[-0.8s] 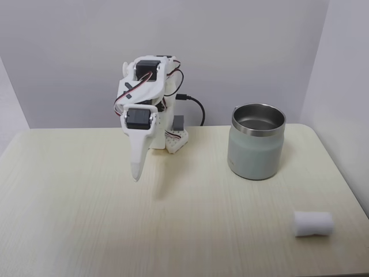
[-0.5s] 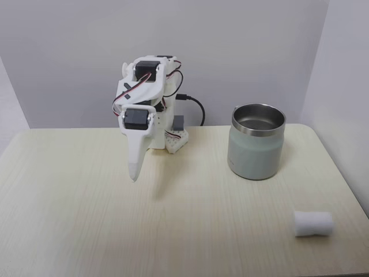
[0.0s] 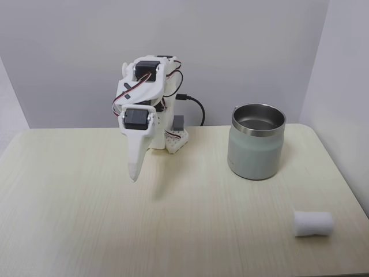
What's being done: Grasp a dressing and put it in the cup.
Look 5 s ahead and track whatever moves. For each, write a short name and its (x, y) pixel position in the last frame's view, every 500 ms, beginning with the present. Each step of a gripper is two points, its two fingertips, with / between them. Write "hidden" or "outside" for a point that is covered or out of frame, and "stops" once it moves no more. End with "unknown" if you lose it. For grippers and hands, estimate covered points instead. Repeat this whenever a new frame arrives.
white gauze roll: (313, 224) (313, 224) (313, 224) (312, 223) (310, 222) (308, 220) (305, 168) (295, 113) (270, 89) (261, 103) (256, 112)
white robot gripper: (134, 181)/(135, 177) (190, 168)/(186, 164) (247, 155)/(237, 151) (281, 166)/(267, 160) (298, 193)/(284, 183) (316, 220)/(300, 207) (317, 174)/(297, 163) (306, 116)/(284, 111) (281, 90)/(261, 91) (272, 104)/(252, 105) (266, 113)/(247, 114)

